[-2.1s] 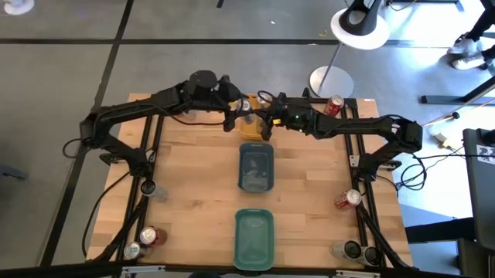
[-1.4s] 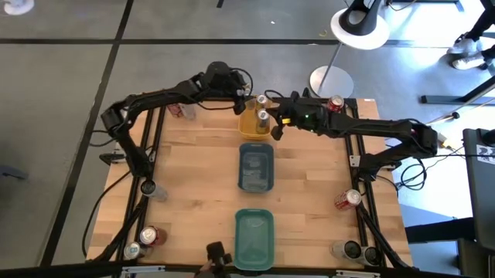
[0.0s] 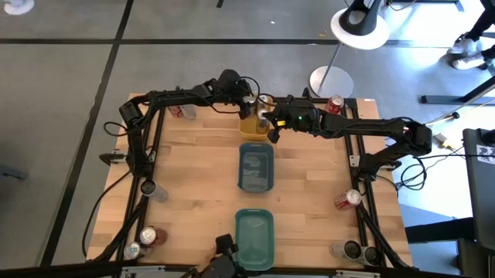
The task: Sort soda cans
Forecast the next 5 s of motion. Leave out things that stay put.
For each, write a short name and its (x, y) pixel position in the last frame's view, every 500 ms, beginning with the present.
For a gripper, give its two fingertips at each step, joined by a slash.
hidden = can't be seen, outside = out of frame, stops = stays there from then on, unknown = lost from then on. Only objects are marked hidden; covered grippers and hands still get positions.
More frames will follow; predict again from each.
robot's left gripper: (252, 94)/(256, 104) (247, 86)/(252, 98) (237, 79)/(242, 93) (234, 103)/(235, 119) (229, 118)/(229, 134) (223, 133)/(223, 149) (189, 175)/(194, 187) (166, 216)/(174, 228) (140, 238)/(148, 252) (134, 241)/(135, 259) (132, 244)/(133, 262)
robot's right gripper: (263, 114)/(263, 114) (264, 115)/(264, 115) (264, 115)/(264, 115) (263, 117)/(263, 117) (263, 117)/(263, 117) (263, 121)/(263, 121) (263, 125)/(263, 125) (264, 126)/(264, 126) stops

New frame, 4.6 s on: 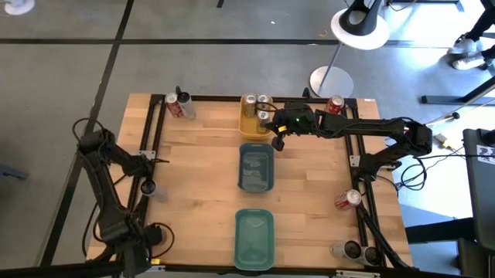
slim silver and blue can: hidden hidden hidden hidden hidden hidden (228, 153) (241, 127) (243, 127) (242, 122) (245, 115)
robot's left gripper: (134, 241)/(135, 259) (132, 245)/(134, 263) (132, 247)/(134, 264) (133, 248)/(135, 262) (148, 248)/(150, 263) (181, 213)/(184, 225) (216, 142)/(220, 155) (229, 126)/(232, 138) (239, 122)/(239, 136) (250, 112)/(251, 126) (252, 99)/(254, 111)
robot's right gripper: (265, 126)/(265, 126) (267, 126)/(268, 126) (267, 126)/(267, 125) (267, 125)/(267, 125) (266, 128)/(266, 128) (265, 127)/(265, 127) (259, 123)/(259, 123) (251, 134)/(251, 134) (253, 132)/(254, 132) (250, 131)/(250, 131) (269, 122)/(269, 122)

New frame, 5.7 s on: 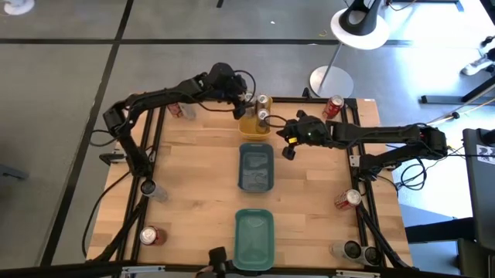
slim silver and blue can: (248, 107) (248, 110) (248, 114) stops
robot's left gripper: (250, 94)/(254, 104) (249, 100)/(252, 109) (249, 105)/(252, 114) (249, 106)/(253, 115) (248, 104)/(253, 115) (239, 97)/(244, 109) (235, 100)/(239, 113) (235, 105)/(239, 118) stops
robot's right gripper: (277, 133)/(277, 133) (276, 132)/(276, 132) (275, 131)/(275, 131) (275, 133)/(275, 133) (275, 133)/(275, 133) (274, 134)/(274, 133) (304, 98)/(315, 90) (320, 90)/(339, 82) (325, 96)/(343, 90) (324, 103)/(340, 94) (326, 106)/(341, 95)

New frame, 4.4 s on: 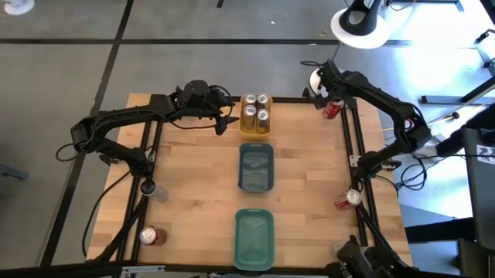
red soda can: (333, 107) (333, 107) (333, 108) (332, 110) (331, 111) (325, 117) (321, 123) (319, 125) (316, 129) stops
tall silver can: (346, 249) (346, 249) (346, 249) (346, 249) (345, 250) (343, 253) (343, 257) (341, 257) (336, 256) (332, 255) (326, 253)
robot's right gripper: (323, 101)/(340, 93) (326, 105)/(341, 94) (327, 111)/(340, 99) (328, 115)/(339, 102) (325, 116)/(336, 103) (320, 124)/(331, 110) (316, 128)/(328, 115) (309, 134)/(321, 122) (310, 134)/(322, 122) (310, 134)/(320, 123) (309, 132)/(317, 123)

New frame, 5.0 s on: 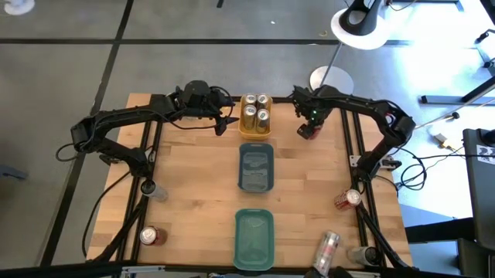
red soda can: (314, 128) (297, 137) (279, 146) (262, 155) stops
tall silver can: (326, 253) (314, 245) (301, 238) (288, 231) stops
robot's left gripper: (235, 105)/(239, 118) (235, 118)/(237, 132) (230, 138)/(232, 151) (224, 146)/(228, 158) (224, 149)/(227, 161) (226, 149)/(229, 160) (226, 149)/(229, 160) (226, 148)/(229, 160) stops
robot's right gripper: (309, 132)/(317, 123) (285, 142)/(290, 129) (267, 159)/(270, 145) (263, 162)/(266, 149) (264, 159)/(267, 146) (263, 161)/(265, 145) (266, 157)/(268, 141) (279, 161)/(282, 142) (300, 172)/(304, 153) (330, 189)/(335, 170) (334, 195)/(338, 176)

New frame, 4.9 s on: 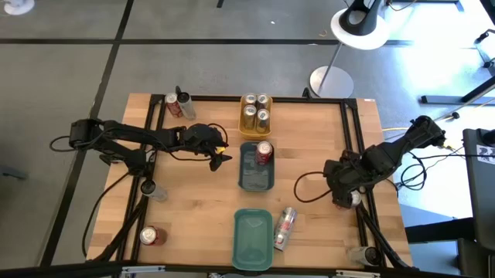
red soda can: (347, 200) (347, 200) hidden hidden hidden (338, 195) (301, 179) (269, 171) (261, 170) stops
robot's right gripper: (333, 194)/(338, 175) (342, 199)/(348, 179) (352, 203)/(355, 184) (354, 207)/(356, 188) (348, 211)/(350, 193) (344, 208)/(348, 194) (305, 180)/(311, 167) (271, 176)/(274, 162) (264, 178)/(268, 165) (265, 182)/(268, 168) (264, 185)/(267, 168)

